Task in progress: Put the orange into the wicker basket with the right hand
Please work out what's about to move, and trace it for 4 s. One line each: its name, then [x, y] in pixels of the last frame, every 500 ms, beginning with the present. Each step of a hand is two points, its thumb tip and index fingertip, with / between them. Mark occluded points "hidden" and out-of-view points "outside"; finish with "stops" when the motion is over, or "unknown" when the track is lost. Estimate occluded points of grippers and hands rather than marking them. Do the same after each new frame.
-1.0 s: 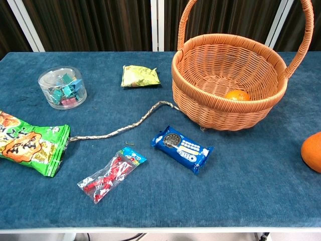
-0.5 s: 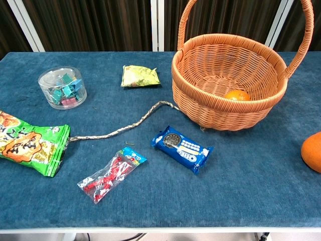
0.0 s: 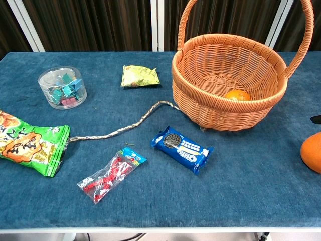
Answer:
large orange: [319, 152] [319, 150] [312, 110] [284, 71] [245, 59] [219, 75] [217, 77] [222, 75] [220, 75]
right robot hand: [320, 168]/[310, 119] [320, 166]/[313, 133] outside [293, 96]/[271, 51] [246, 77]/[236, 39] [230, 78]/[221, 39] [230, 85]/[215, 39] [234, 101]/[208, 42] outside

